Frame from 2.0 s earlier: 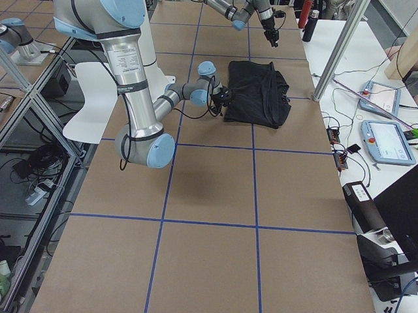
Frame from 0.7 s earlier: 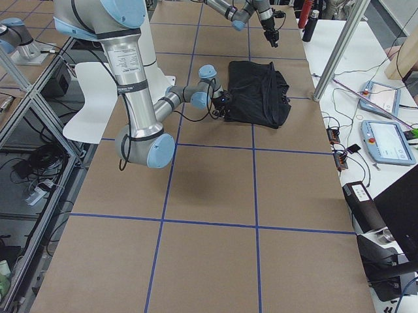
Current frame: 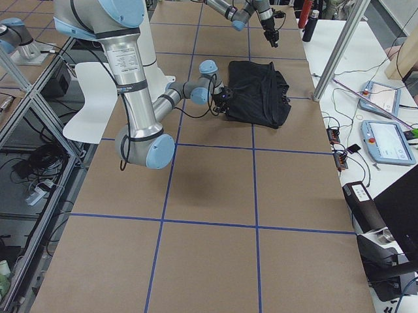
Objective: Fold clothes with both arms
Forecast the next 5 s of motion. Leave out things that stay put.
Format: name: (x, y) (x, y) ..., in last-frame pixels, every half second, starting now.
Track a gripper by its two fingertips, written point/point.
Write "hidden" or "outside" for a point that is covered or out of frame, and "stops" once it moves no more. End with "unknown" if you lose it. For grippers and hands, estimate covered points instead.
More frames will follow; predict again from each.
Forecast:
black t-shirt: (257, 93) (246, 97) (231, 102) (222, 105) (216, 106) (211, 108) stops
robot's left gripper: (273, 47)/(276, 47) (273, 46)/(276, 47) (273, 46)/(276, 46) (270, 45)/(273, 45) (266, 44)/(269, 44) (249, 49)/(253, 49) (231, 60)/(236, 60) (222, 68)/(226, 69) (219, 70)/(224, 71) stops
robot's right gripper: (227, 114)/(226, 114) (213, 110)/(213, 111) (187, 107)/(186, 107) (162, 107)/(161, 107) (160, 100)/(154, 106) (175, 93)/(164, 104) (193, 91)/(183, 102) (199, 95)/(188, 105) stops

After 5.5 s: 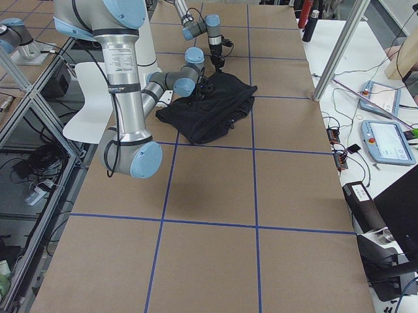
black t-shirt: (211, 108) (213, 106) (214, 104) (235, 95) (241, 94) stops
robot's left gripper: (217, 72)/(220, 73) (218, 71)/(218, 71) (230, 66)/(230, 66) (263, 65)/(264, 65) (282, 70)/(282, 70) (281, 66)/(283, 67) (272, 58)/(276, 60) stops
robot's right gripper: (201, 95)/(191, 105) (202, 95)/(191, 105) (203, 95)/(192, 105) (205, 95)/(194, 105) (209, 95)/(198, 106) (214, 92)/(203, 103) (208, 92)/(198, 103) (206, 95)/(196, 105) (206, 98)/(196, 108) stops

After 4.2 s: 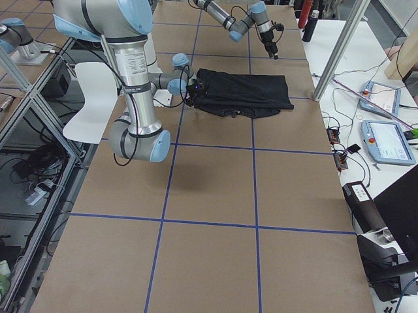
robot's left gripper: (271, 57)/(276, 59) (271, 57)/(276, 59) (271, 57)/(276, 59) (271, 57)/(275, 59) (271, 57)/(275, 59) (271, 57)/(275, 59) (270, 57)/(275, 59) (265, 54)/(270, 54) (240, 53)/(247, 51) (209, 62)/(216, 61) (195, 70)/(201, 71)
robot's right gripper: (205, 98)/(196, 108) (205, 99)/(196, 108) (205, 99)/(196, 108) (205, 99)/(196, 108) (204, 100)/(196, 108) (204, 101)/(197, 108) (201, 104)/(201, 104) (201, 99)/(200, 100) (197, 100)/(197, 100) stops

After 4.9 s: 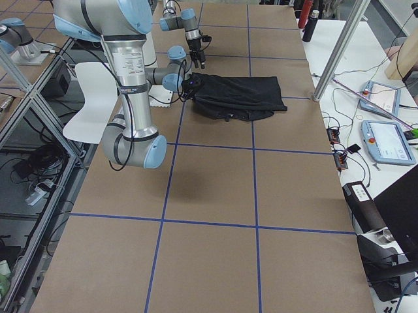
black t-shirt: (236, 96) (236, 96) (236, 96) (236, 96) (234, 96) (231, 96) (225, 96) (220, 95) (225, 95) (230, 96) (234, 96)
robot's left gripper: (197, 68)/(203, 69) (190, 73)/(194, 74) (189, 74)/(193, 75) (191, 74)/(194, 75) (195, 75)/(195, 75) (191, 69)/(191, 69) (185, 61)/(185, 61) (190, 51)/(190, 51) (211, 51)/(211, 51) (228, 57)/(228, 57) (240, 58)/(240, 58)
robot's right gripper: (194, 100)/(194, 100) (194, 100)/(194, 100) (194, 100)/(194, 100) (194, 100)/(194, 100) (194, 100)/(193, 100) (191, 97)/(191, 97) (183, 91)/(183, 91) (186, 86)/(186, 86) (210, 86)/(210, 86) (227, 91)/(226, 91) (239, 97)/(239, 97)

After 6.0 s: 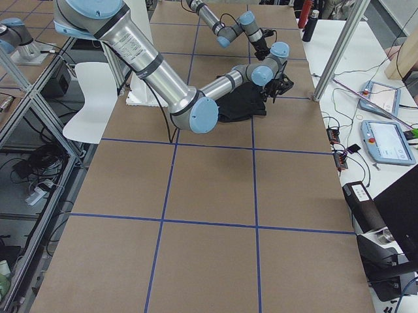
robot's left gripper: (267, 65)/(271, 65) (267, 58)/(272, 58) (258, 40)/(260, 43) (253, 12)/(249, 18) outside outside outside outside outside stops
robot's right gripper: (270, 97)/(264, 101) (273, 94)/(262, 103) (269, 109)/(261, 122) (263, 143)/(261, 160) (247, 181)/(248, 201) (238, 186)/(241, 207) (232, 179)/(235, 200) stops

